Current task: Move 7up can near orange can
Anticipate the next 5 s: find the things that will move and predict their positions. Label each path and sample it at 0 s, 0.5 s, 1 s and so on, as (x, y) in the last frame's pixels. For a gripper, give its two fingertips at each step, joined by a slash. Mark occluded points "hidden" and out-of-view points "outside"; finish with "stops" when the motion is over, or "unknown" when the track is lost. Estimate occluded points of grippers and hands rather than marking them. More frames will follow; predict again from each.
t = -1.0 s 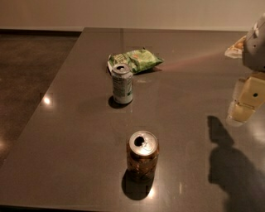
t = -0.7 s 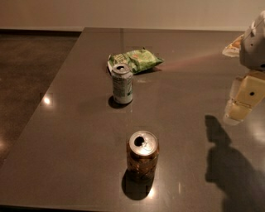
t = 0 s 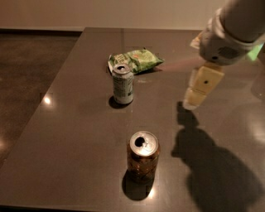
silver and green 7up can: (123, 84) (123, 84) (123, 84) (123, 84) (123, 84) (123, 83) (124, 83) (131, 86) (142, 91) (155, 96) (159, 102)
robot gripper: (188, 107)/(191, 45) (163, 97)/(171, 42) (144, 93)/(152, 47) (133, 95)/(138, 51) (122, 97)/(125, 54) (116, 92)/(116, 61) (116, 87)/(115, 67) (124, 91)/(120, 70) (136, 98)/(129, 76) (152, 105)/(140, 82) (160, 111)/(144, 88)

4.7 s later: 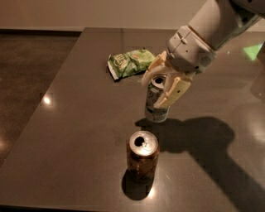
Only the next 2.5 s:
silver and green 7up can: (158, 99) (159, 103) (157, 112) (155, 121) (155, 123) (155, 124)
robot gripper: (157, 107)/(143, 84) (161, 112)/(144, 89) (160, 123)/(141, 99) (159, 133)/(139, 109) (160, 135)/(138, 110) (160, 137)/(137, 110)

